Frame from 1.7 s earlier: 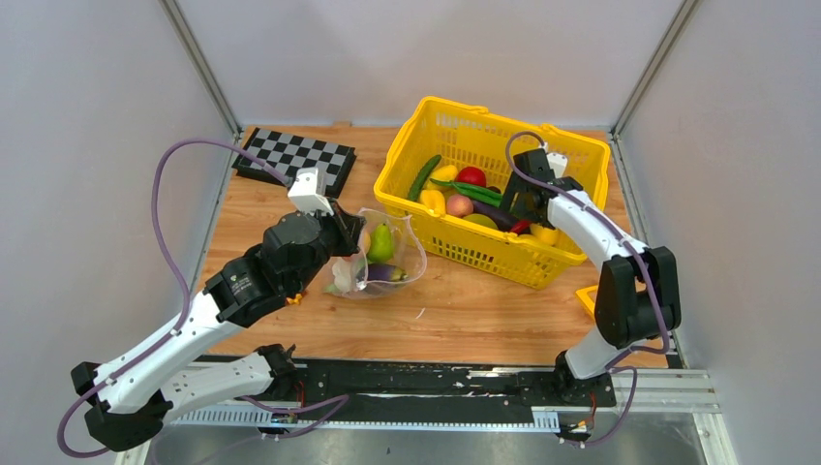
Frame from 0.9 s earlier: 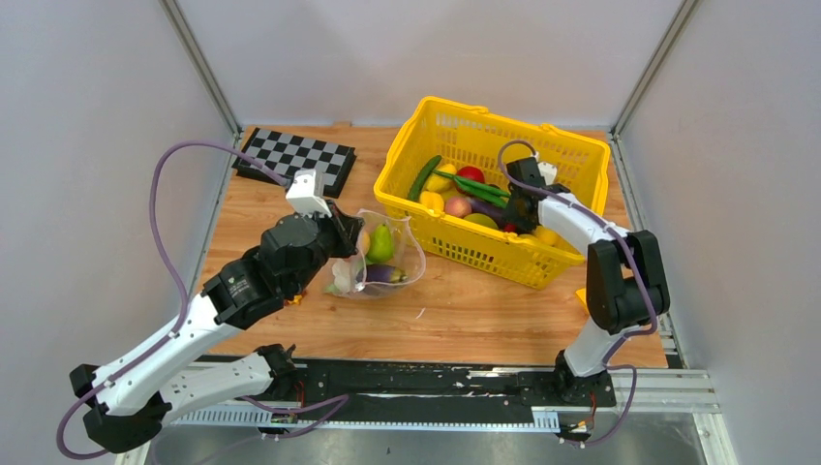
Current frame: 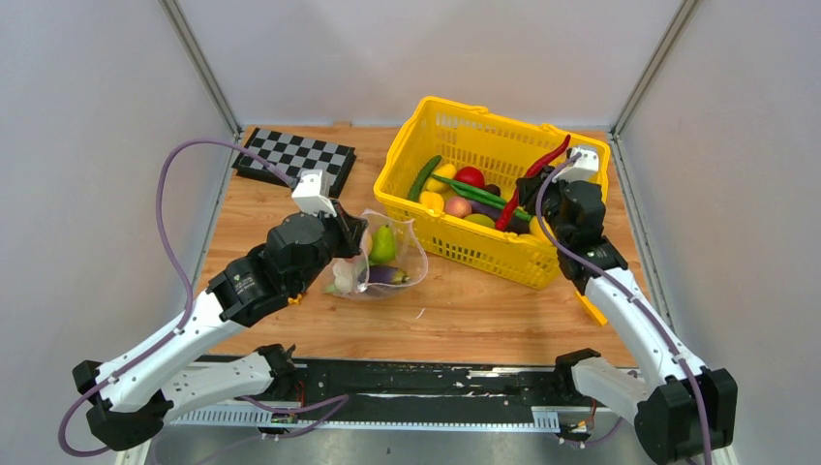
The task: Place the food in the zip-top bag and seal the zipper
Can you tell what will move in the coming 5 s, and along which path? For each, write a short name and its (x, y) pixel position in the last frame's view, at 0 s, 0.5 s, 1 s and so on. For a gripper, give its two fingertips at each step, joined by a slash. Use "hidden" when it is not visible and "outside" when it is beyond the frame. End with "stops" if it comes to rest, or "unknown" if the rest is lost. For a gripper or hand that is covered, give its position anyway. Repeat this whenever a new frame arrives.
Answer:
long red chili pepper: (529, 180) (522, 169) (505, 165) (458, 189) (427, 210) (406, 227) (380, 248) (384, 262) (386, 266) (385, 262) (384, 258)
robot's left gripper: (365, 220)/(365, 220) (367, 222)/(367, 222) (374, 223)/(374, 223) (382, 222)/(382, 222) stops
robot's right gripper: (520, 180)/(527, 181) (524, 163)/(532, 163) (493, 167)/(500, 164) (440, 184)/(448, 178) (414, 212)/(422, 209) (392, 232)/(401, 228) (384, 228)/(405, 213) (404, 213)/(416, 201) (401, 265)/(412, 250) (414, 279)/(421, 264) (416, 267)/(418, 264)

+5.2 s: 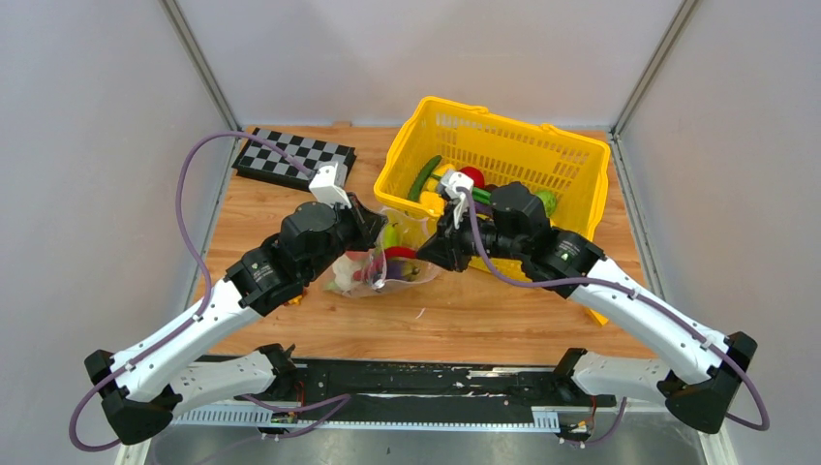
long red chili pepper: (384, 257) (373, 266) (364, 266) (359, 261) (363, 265) stops
robot's right gripper: (417, 252)/(419, 249) (403, 256)/(405, 254) (396, 262)/(397, 260) (388, 255)/(390, 253) (389, 260)/(399, 246) (416, 243)/(431, 218) (469, 199)/(509, 190) (498, 199)/(537, 203) (504, 204)/(542, 213) (490, 196)/(526, 202) (474, 168)/(506, 173)

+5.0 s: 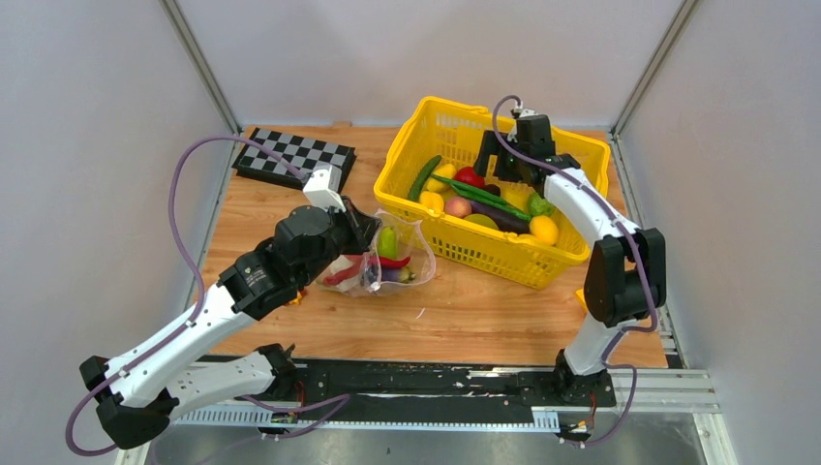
round red apple: (471, 179) (470, 178) (468, 177) (466, 177) (465, 176) (469, 170) (471, 162) (468, 167) (453, 194) (427, 223) (400, 250)
robot's right gripper: (474, 168)/(506, 173) (469, 170)/(499, 168) (469, 170)/(490, 166) (466, 186)/(488, 181) (461, 186)/(482, 182) (464, 180)/(485, 177) (466, 177)/(487, 174) (464, 177)/(481, 167) (456, 210)/(463, 191) (424, 260)/(427, 236) (406, 266)/(417, 241)

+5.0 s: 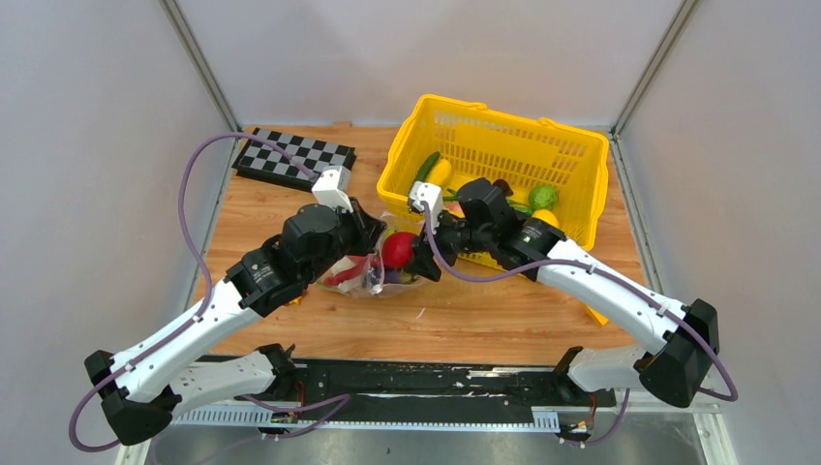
round red apple: (400, 250) (394, 247) (391, 253) (384, 265) (377, 266) (369, 268) stops
robot's right gripper: (406, 266)/(417, 242) (396, 263)/(409, 237) (393, 259)/(409, 230) (396, 253)/(401, 244) (394, 270)/(396, 262) (379, 258)/(383, 251) (399, 246)/(406, 232) (458, 181)/(481, 172) (498, 185)/(525, 184) (466, 209)/(491, 206) (447, 224)/(473, 219)

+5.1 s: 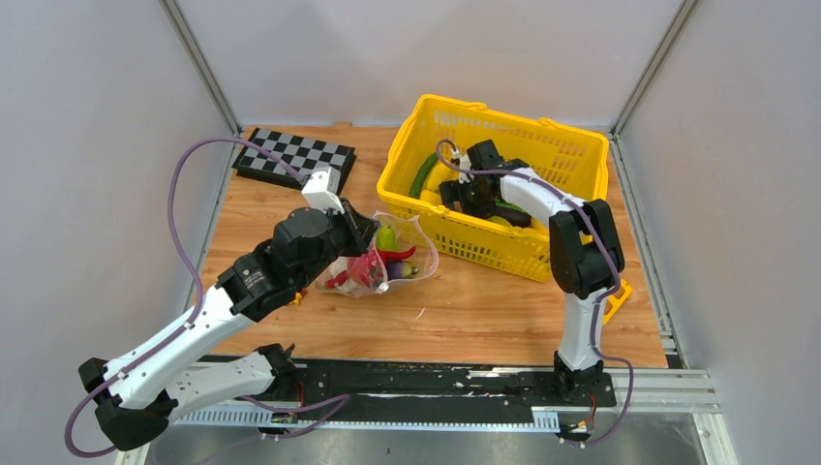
pink peach: (458, 207) (458, 206) (464, 201) (469, 179) (455, 184) (431, 214) (407, 241) (400, 249) (398, 258) stops
robot's right gripper: (447, 225)/(473, 220) (444, 222)/(474, 219) (449, 216)/(471, 216) (457, 185)/(482, 183) (445, 188)/(463, 177) (417, 259)/(420, 233) (398, 260)/(408, 234) (385, 250)/(405, 217) (389, 248)/(412, 212) (417, 258)/(438, 243) (425, 254)/(438, 248)

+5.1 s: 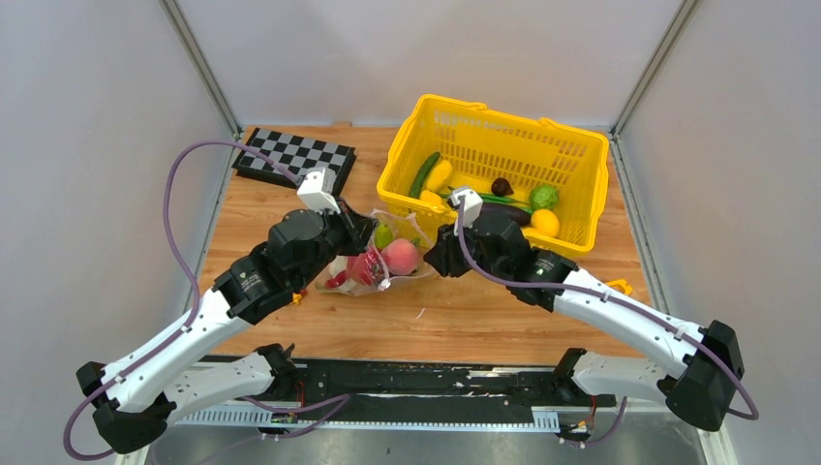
long red chili pepper: (367, 263) (380, 251) (373, 245) (370, 246) (367, 250) (367, 253) stops
pink peach: (402, 256) (376, 258) (381, 254) (375, 251) (379, 255) (382, 258) (383, 261) (377, 263) (379, 264) stops
green pear: (384, 236) (389, 228) (372, 225) (366, 225) (364, 231) (367, 233) (369, 235) stops
small purple eggplant: hidden (395, 253) (392, 239) (388, 233) (391, 237) (394, 241) (398, 244) stops
robot's left gripper: (377, 220)/(377, 220) (358, 216)/(358, 216) (350, 227)/(350, 227) (345, 213)/(345, 213) (355, 219)/(355, 219) (361, 216)/(361, 216) (354, 215)/(354, 215) (345, 216)/(345, 216) (344, 217)/(344, 217) (353, 218)/(353, 218) (352, 218)/(352, 218)
robot's right gripper: (425, 256)/(432, 253) (406, 234)/(407, 234) (397, 207)/(398, 207) (394, 206)/(395, 205) (396, 208)/(398, 207) (410, 197)/(429, 184) (436, 171)/(466, 164) (431, 184)/(460, 186) (417, 204)/(446, 206) (429, 206)/(451, 207) (448, 212)/(472, 208)

